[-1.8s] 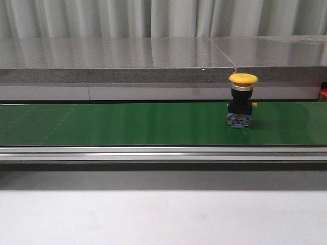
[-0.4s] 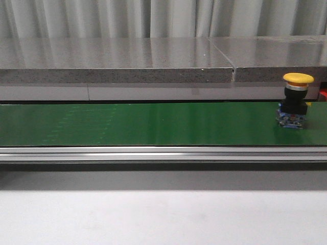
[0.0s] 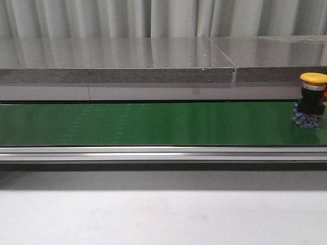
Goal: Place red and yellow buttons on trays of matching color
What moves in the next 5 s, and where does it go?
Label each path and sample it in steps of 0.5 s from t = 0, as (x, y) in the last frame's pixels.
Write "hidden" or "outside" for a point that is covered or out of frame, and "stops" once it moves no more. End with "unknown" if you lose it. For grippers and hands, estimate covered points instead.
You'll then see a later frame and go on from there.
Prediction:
yellow mushroom push button: (312, 101) (325, 102) hidden hidden hidden hidden hidden hidden hidden hidden hidden

